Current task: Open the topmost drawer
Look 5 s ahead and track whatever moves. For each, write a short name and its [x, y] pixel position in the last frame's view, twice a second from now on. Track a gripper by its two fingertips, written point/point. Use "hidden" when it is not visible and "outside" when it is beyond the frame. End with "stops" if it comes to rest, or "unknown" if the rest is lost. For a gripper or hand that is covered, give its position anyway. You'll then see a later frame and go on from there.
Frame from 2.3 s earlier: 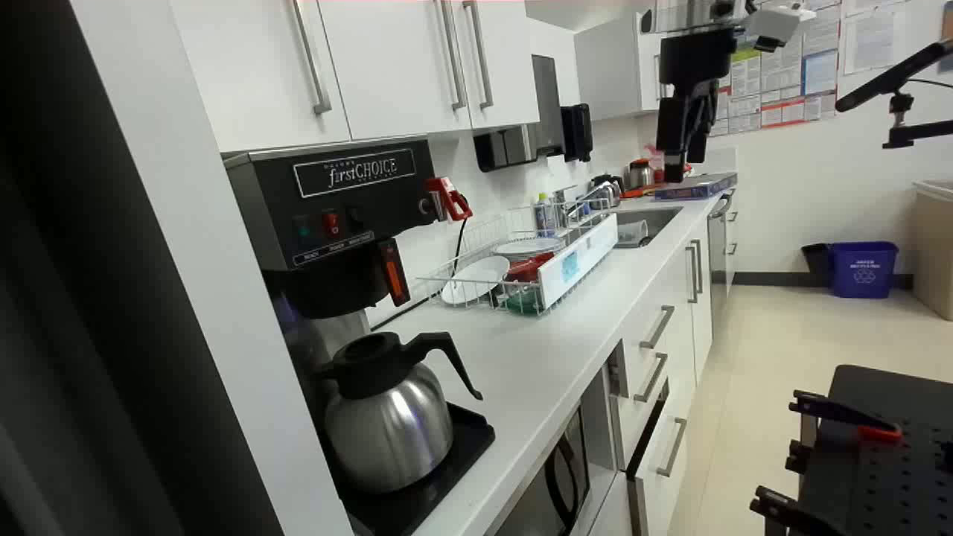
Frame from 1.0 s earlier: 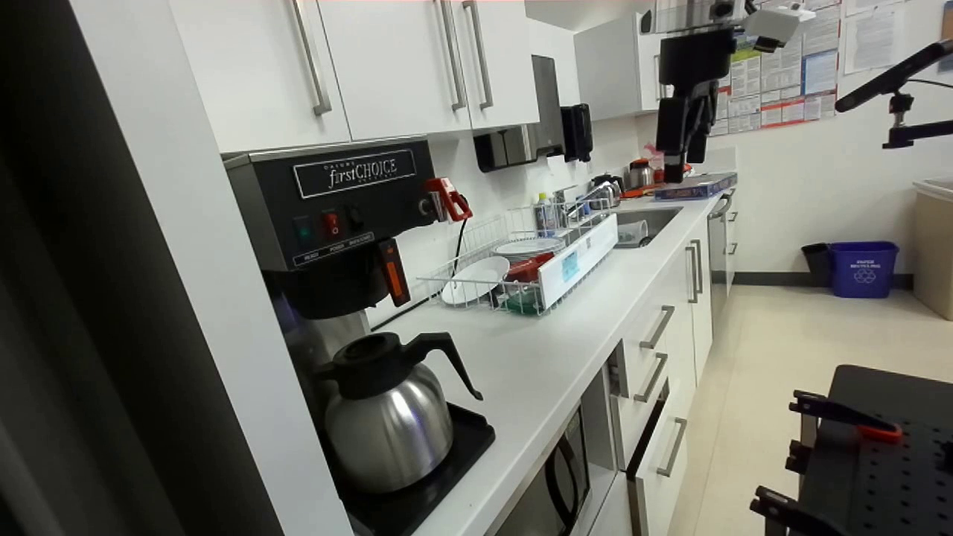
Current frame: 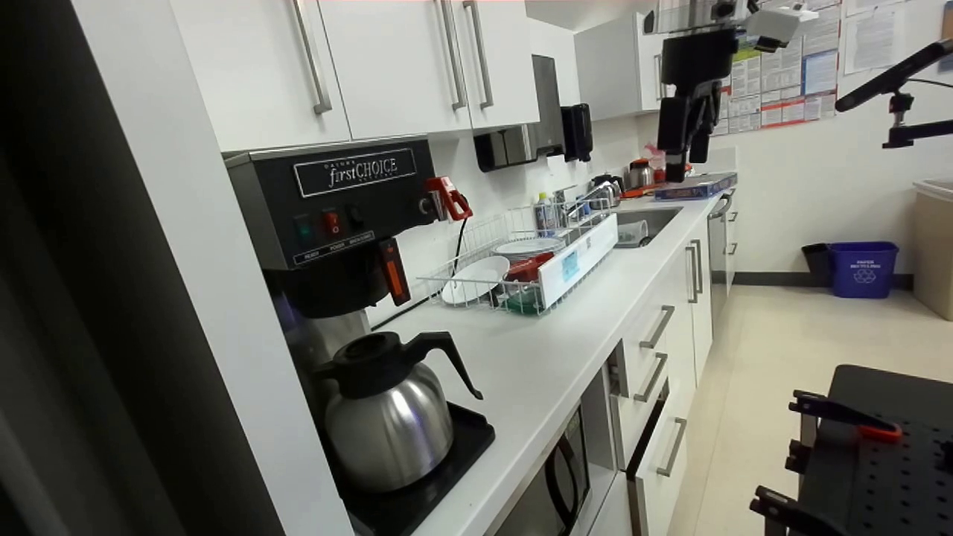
gripper: [694, 164]/[674, 181] [735, 178]/[705, 186] [774, 220]/[733, 225] [771, 225]/[730, 232] [781, 242]/[740, 235] [769, 258]/[735, 236] [762, 277]/[729, 253] [751, 290]/[725, 260] [740, 321]/[723, 287] [736, 327]/[720, 294] [713, 324]/[701, 293]

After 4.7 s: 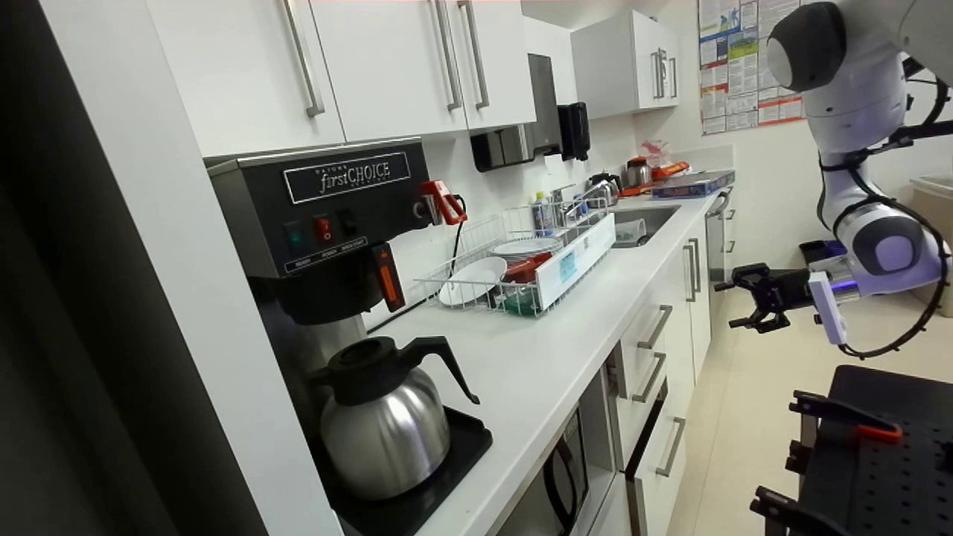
gripper: [730, 325]/[716, 292] [700, 330]/[690, 299] [689, 346]/[681, 314] [683, 346]/[677, 314] [674, 348]/[668, 317] [663, 348]/[657, 318] [651, 345]/[647, 321] [649, 342]/[648, 335] [650, 341]/[649, 336] [663, 342]/[662, 337] [684, 345]/[683, 340]

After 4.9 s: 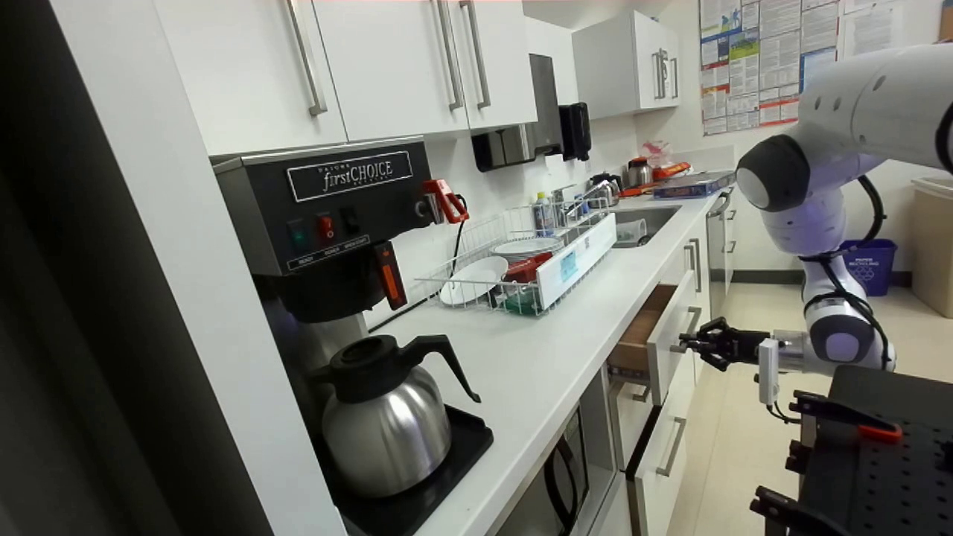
white-fronted wooden drawer: [654, 332] [668, 335] [683, 338] [695, 341] [700, 342] [702, 342] [708, 344] stops
gripper: [681, 345]/[680, 339] [707, 348]/[707, 343] [742, 352]/[742, 347] [770, 356]/[770, 350] [779, 357]/[779, 351] [782, 365]/[782, 350] [814, 385]/[807, 351] [849, 375]/[843, 339] [841, 348]/[836, 310] [838, 346]/[833, 309] [853, 326]/[842, 291]

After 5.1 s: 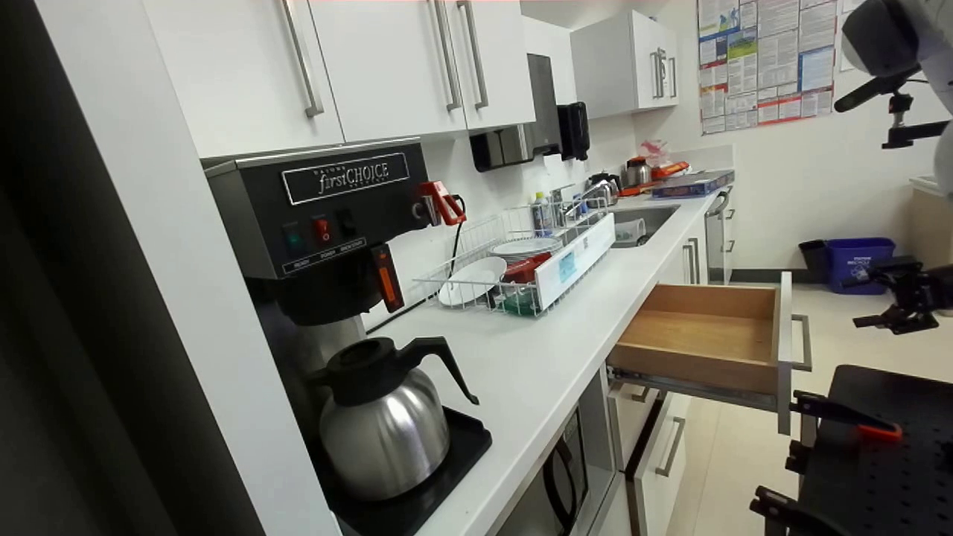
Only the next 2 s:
gripper: [854, 324]/[842, 289] [849, 305]/[824, 277] [840, 265]/[804, 255] [782, 238]/[750, 240] [756, 231]/[727, 235]

